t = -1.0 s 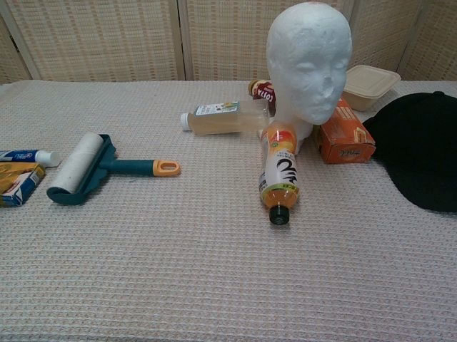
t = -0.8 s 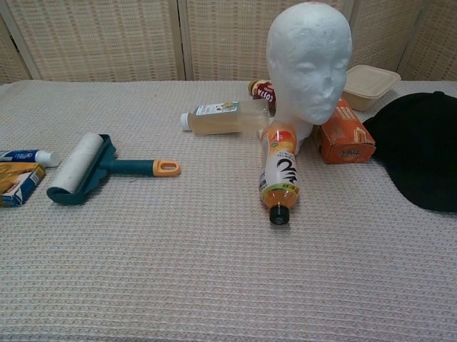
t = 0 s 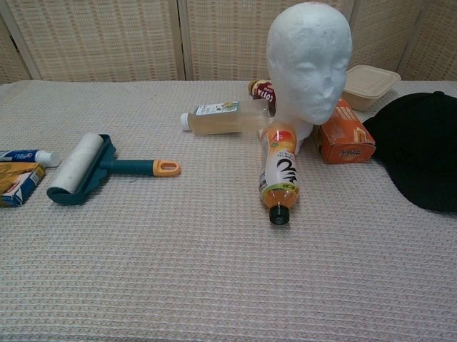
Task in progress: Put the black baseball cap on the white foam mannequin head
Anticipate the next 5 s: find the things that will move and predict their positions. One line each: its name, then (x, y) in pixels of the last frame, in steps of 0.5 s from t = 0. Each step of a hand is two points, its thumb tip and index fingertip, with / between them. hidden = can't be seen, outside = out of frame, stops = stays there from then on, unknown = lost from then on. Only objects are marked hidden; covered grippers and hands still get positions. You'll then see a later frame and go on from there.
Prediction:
black baseball cap: (434, 150) (434, 150) (434, 149) (434, 148) (432, 143) (428, 122) (433, 104) (432, 60) (387, 13) (313, 11) (313, 28)

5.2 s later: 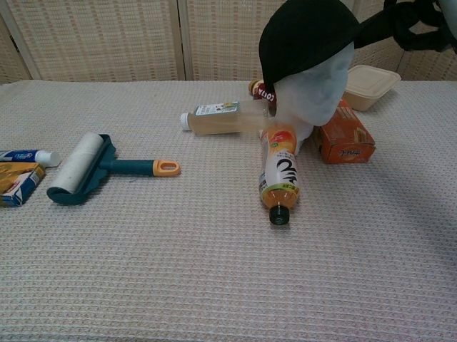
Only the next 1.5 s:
five-fingered robot hand: (398, 21)/(388, 8) (392, 58)/(385, 36) outside outside

